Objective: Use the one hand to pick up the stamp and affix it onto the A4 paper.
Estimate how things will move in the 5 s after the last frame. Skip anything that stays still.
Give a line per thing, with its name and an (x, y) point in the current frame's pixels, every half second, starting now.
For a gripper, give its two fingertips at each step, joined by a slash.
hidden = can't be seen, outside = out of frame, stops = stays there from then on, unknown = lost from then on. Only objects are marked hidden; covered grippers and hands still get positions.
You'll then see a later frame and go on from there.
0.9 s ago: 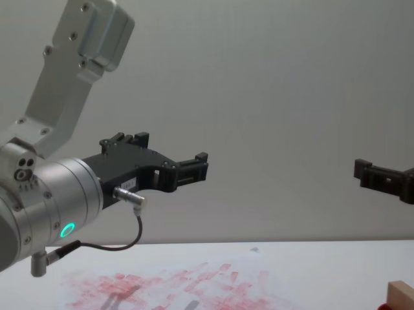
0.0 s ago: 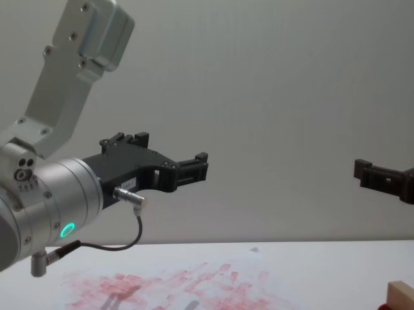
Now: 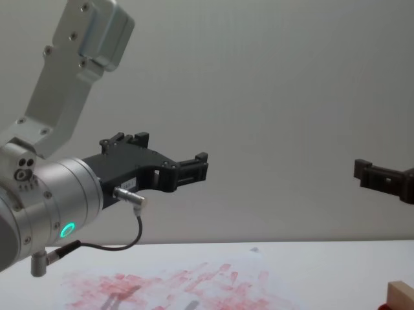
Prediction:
wooden stamp: (408, 302) (408, 302) (408, 302) (408, 302) (408, 302) (408, 302) (408, 302) (406, 302) (393, 283) (350, 256) (298, 264)
robot's right gripper: (352, 172)/(409, 161) (352, 173)/(410, 162) (370, 193)/outside (407, 249)/outside (401, 284)/outside (383, 305)/outside (379, 309)/outside (389, 309)/(407, 305) (382, 291)/(394, 288) (337, 255)/(348, 251) (284, 266)/(293, 261)

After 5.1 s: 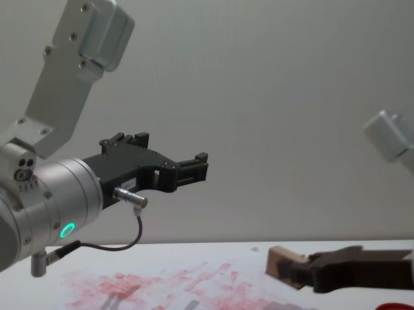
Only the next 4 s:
wooden stamp: (287, 267) (254, 301) (250, 296) (257, 277) (302, 243) (375, 245) (412, 270) (410, 275) (408, 280)
ink-stained A4 paper: (183, 289) (178, 289) (175, 286) (175, 283) (178, 282) (177, 284) stops
robot's right gripper: (277, 272)/(285, 268) outside/(253, 308) outside (245, 299)/(253, 294) (283, 245)/(292, 240) (377, 253)/(387, 248) outside outside (401, 293)/(410, 290)

